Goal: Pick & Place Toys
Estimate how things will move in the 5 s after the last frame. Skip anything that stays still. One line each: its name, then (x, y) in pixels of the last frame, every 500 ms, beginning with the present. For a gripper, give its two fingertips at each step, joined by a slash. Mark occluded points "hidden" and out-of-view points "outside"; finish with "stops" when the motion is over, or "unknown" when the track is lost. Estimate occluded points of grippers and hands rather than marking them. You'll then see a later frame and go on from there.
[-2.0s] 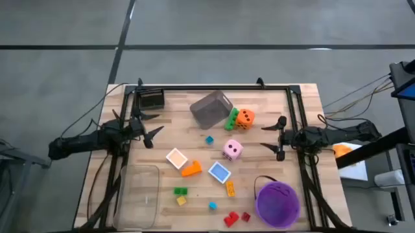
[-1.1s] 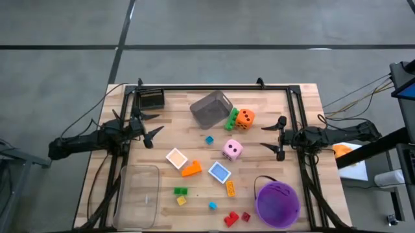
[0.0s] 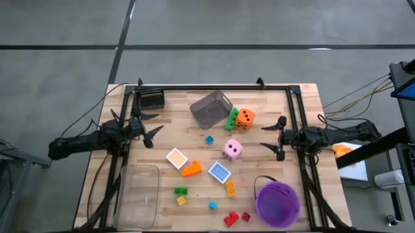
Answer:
robot's left gripper: (159, 115)/(164, 126) (160, 115)/(164, 126) (161, 119)/(164, 129) (163, 121)/(165, 132) (161, 118)/(165, 129) (164, 111)/(169, 121) (178, 132)/(178, 146) (192, 147)/(192, 164) (195, 160)/(197, 176) (191, 160)/(194, 175) (193, 161)/(194, 168)
robot's right gripper: (260, 143)/(261, 130) (260, 143)/(261, 130) (261, 137)/(263, 124) (263, 130)/(266, 118) (255, 131)/(259, 120) (231, 138)/(235, 126) (230, 146)/(231, 132) (237, 152)/(237, 138) stops

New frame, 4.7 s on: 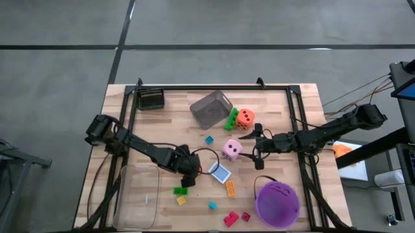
orange L-shaped block: (192, 169) (195, 166) (198, 164) (193, 170) (165, 183) (151, 188) (146, 187) (148, 181) stops
robot's left gripper: (192, 159)/(194, 173) (194, 162)/(195, 168) (201, 156)/(201, 163) (192, 166)/(190, 174) (165, 181)/(161, 188) (151, 184)/(148, 191) (144, 180)/(143, 186) (148, 174)/(145, 190) (161, 168)/(157, 186) (165, 148)/(167, 167) (168, 147)/(172, 166)
robot's right gripper: (238, 153)/(238, 140) (238, 153)/(238, 140) (238, 153)/(238, 140) (238, 154)/(238, 140) (234, 154)/(234, 141) (229, 155)/(229, 141) (229, 155)/(229, 141) (229, 155)/(229, 142) (227, 154)/(228, 140) (222, 154)/(222, 140) (228, 161)/(228, 148)

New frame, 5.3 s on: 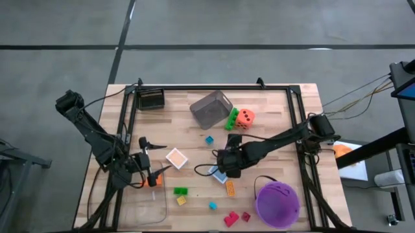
pink die: (232, 150) (233, 149) (231, 146) (221, 147) (216, 150) stops
orange die: (244, 119) (244, 119) (244, 119) (244, 119) (244, 119) (244, 119) (244, 119) (244, 119) (244, 119) hidden (247, 111)
robot's right gripper: (227, 160)/(228, 147) (229, 154)/(230, 151) (231, 151)/(231, 151) (226, 141)/(226, 141) (227, 137)/(227, 136) (242, 127)/(243, 123) (245, 130)/(248, 121) (246, 129)/(249, 115) (244, 126)/(247, 113) (246, 125)/(246, 119) (249, 121)/(249, 118)

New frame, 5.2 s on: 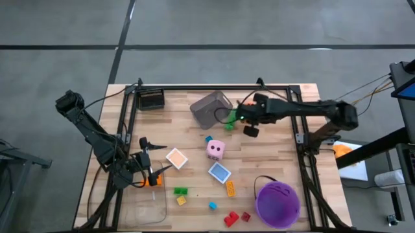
orange die: (247, 111) (228, 104) (218, 106) (210, 111) (206, 114) stops
robot's right gripper: (249, 116)/(250, 113) (233, 107)/(234, 104) (222, 107)/(223, 105) (218, 110)/(221, 98) (219, 136)/(220, 123) (215, 154)/(217, 140) (213, 156)/(214, 143) (215, 155)/(215, 145) (216, 155)/(216, 152) (217, 151)/(217, 151) (212, 159)/(212, 158)

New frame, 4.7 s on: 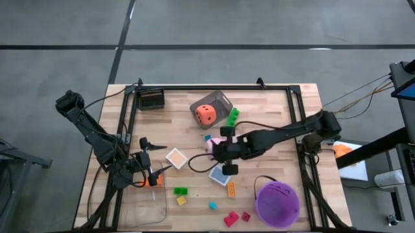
pink die: (216, 148) (207, 155) (219, 108) (219, 97) (218, 100) stops
robot's left gripper: (168, 147)/(172, 165) (168, 147)/(172, 165) (168, 147)/(172, 165) (168, 147)/(172, 165) (167, 147)/(172, 165) (167, 147)/(172, 165) (168, 148)/(172, 166) (170, 151)/(173, 169) (170, 165)/(167, 180) (169, 160)/(168, 171) (169, 163)/(168, 173)
robot's right gripper: (217, 150)/(217, 150) (214, 154)/(214, 154) (224, 109)/(224, 108) (226, 99)/(226, 99) (220, 104)/(221, 103) (215, 111)/(217, 107) (202, 149)/(202, 138) (202, 176)/(201, 165) (208, 189)/(205, 176) (219, 176)/(218, 163) (218, 178)/(217, 166)

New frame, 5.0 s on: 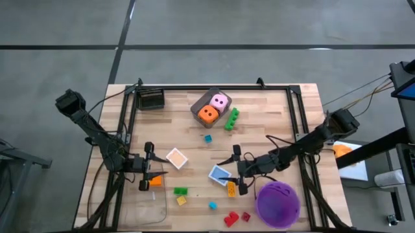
short green brick: (180, 191) (180, 191) (180, 191) (180, 191) hidden hidden hidden hidden hidden hidden (196, 184)
robot's left gripper: (169, 163)/(168, 173) (169, 163)/(168, 172) (171, 164)/(171, 174) (185, 181)/(183, 191) (189, 182)/(185, 201) (188, 180)/(186, 198) (186, 178)/(184, 195) (185, 178)/(184, 192) (185, 182)/(185, 188) (190, 180)/(189, 184) (200, 181)/(199, 186)
robot's right gripper: (218, 178)/(217, 166) (218, 177)/(217, 165) (218, 178)/(217, 166) (219, 178)/(218, 167) (222, 184)/(221, 172) stops

